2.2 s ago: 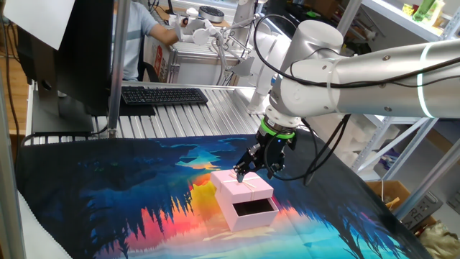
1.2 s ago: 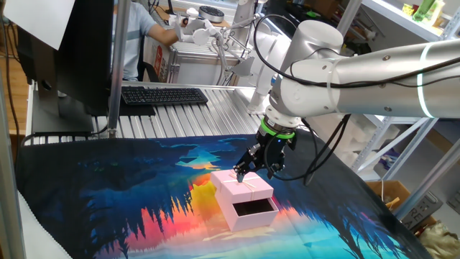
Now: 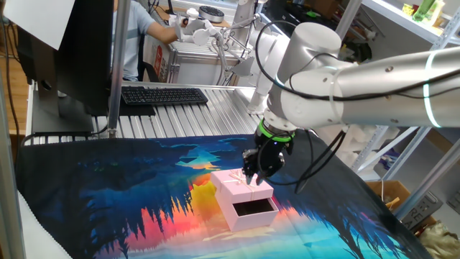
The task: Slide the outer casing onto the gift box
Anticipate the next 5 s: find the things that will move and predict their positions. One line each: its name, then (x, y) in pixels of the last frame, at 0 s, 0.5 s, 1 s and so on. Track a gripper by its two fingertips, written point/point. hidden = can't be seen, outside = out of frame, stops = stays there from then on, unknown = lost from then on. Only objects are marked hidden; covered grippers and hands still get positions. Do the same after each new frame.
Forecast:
gripper: (246, 182)/(257, 183) (252, 183)/(252, 183) (252, 183)/(252, 183) (252, 183)/(252, 183) (252, 183)/(252, 183) (250, 181)/(250, 181) (248, 175)/(248, 175) (245, 169)/(245, 169) (244, 165)/(244, 165) stops

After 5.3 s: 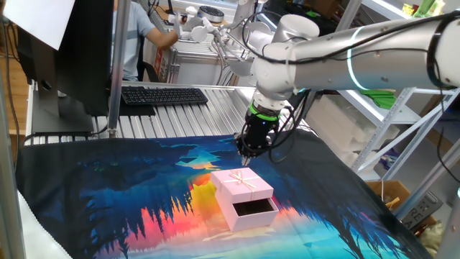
gripper: (243, 163)/(243, 163) (244, 164)/(244, 164) (243, 163)/(243, 163) (243, 161)/(243, 161) (241, 149)/(241, 149) (237, 149)/(237, 149) (230, 152)/(230, 152) (226, 151)/(226, 151) (226, 154)/(226, 154) (226, 160)/(226, 160) (226, 164)/(226, 164)

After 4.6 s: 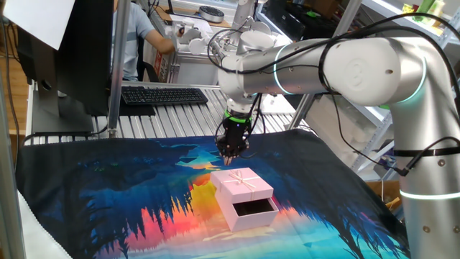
pink gift box lid with bow: (241, 185) (241, 185) (241, 185) (241, 185) (241, 185) (242, 186) (243, 187) (244, 189) (245, 191) (247, 194) (248, 196)
gripper: (226, 163)/(226, 163) (226, 164)/(226, 164) (225, 165)/(225, 165) (225, 167)/(225, 167) (226, 170)/(226, 170) (227, 172)/(227, 172) (229, 172)/(229, 172) (231, 174)/(231, 174) (233, 176)/(233, 176) (236, 178)/(236, 178) (239, 178)/(239, 178)

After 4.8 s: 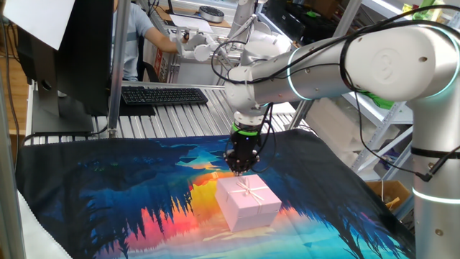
gripper: (237, 179)/(237, 179) (240, 177)/(240, 177) (240, 177)/(240, 177) (241, 175)/(241, 175) (243, 172)/(243, 172) (247, 172)/(247, 172) (248, 174)/(248, 174) (251, 179)/(251, 179) (249, 178)/(249, 178) (247, 178)/(247, 178) (245, 176)/(245, 176)

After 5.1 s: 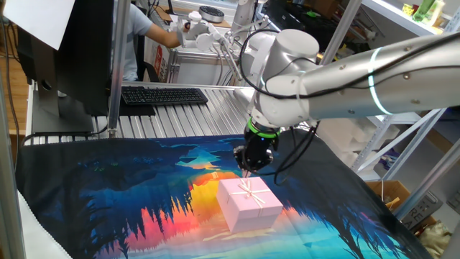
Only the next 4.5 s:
gripper: (244, 175)/(244, 175) (245, 176)/(245, 176) (245, 176)/(245, 176) (246, 184)/(246, 184) (248, 193)/(248, 193) (250, 200)/(250, 200) (251, 203)/(251, 203) (250, 205)/(250, 205) (248, 209)/(248, 209) (251, 203)/(251, 203)

